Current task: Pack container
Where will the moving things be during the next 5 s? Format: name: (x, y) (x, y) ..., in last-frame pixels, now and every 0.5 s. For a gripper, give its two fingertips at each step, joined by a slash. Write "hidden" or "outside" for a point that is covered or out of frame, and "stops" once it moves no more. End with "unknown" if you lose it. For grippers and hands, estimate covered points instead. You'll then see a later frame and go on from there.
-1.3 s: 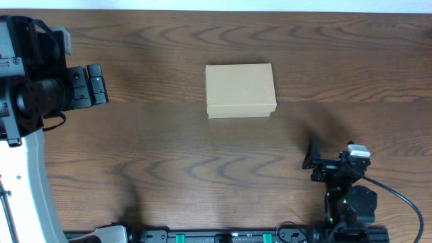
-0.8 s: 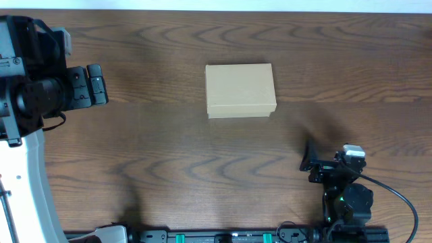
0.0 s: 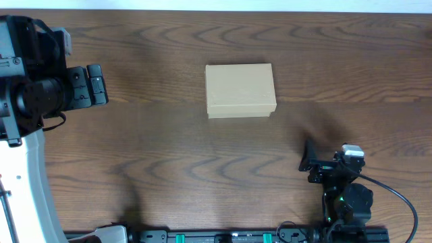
robot's left gripper: (55, 89)/(101, 83) (46, 82)/(95, 76) (19, 82)/(76, 74) (60, 114)/(106, 109) (76, 128)/(118, 125) (82, 130)/(122, 127) (90, 134)/(128, 131) (95, 139)/(131, 136) stops

